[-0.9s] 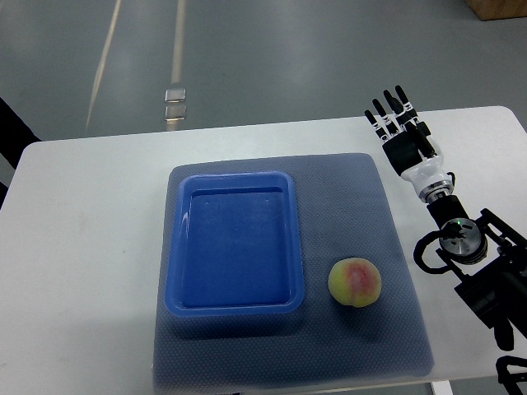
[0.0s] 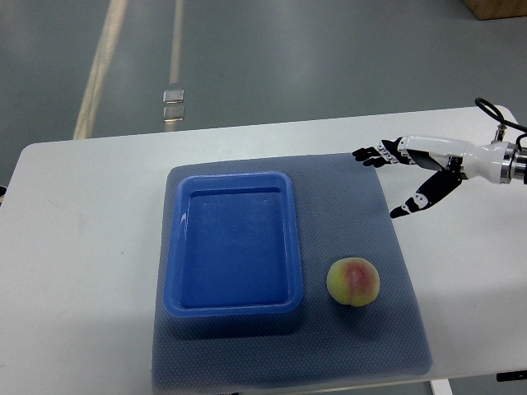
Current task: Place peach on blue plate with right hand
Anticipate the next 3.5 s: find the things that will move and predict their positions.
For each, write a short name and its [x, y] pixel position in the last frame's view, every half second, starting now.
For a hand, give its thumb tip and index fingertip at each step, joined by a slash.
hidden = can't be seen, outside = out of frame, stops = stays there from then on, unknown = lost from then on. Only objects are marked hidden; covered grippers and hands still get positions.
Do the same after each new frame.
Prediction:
yellow-red peach: [354, 282] [354, 282] [354, 282] [357, 236] [296, 196] [248, 227] [246, 235] [246, 235]
black and white right robot hand: [392, 215]/[355, 154] [399, 287]/[350, 229] [377, 301]/[337, 247] [373, 258]/[339, 210] [310, 216]/[278, 173] [260, 244]/[231, 207] [267, 208]/[230, 155] [413, 96]/[382, 58]

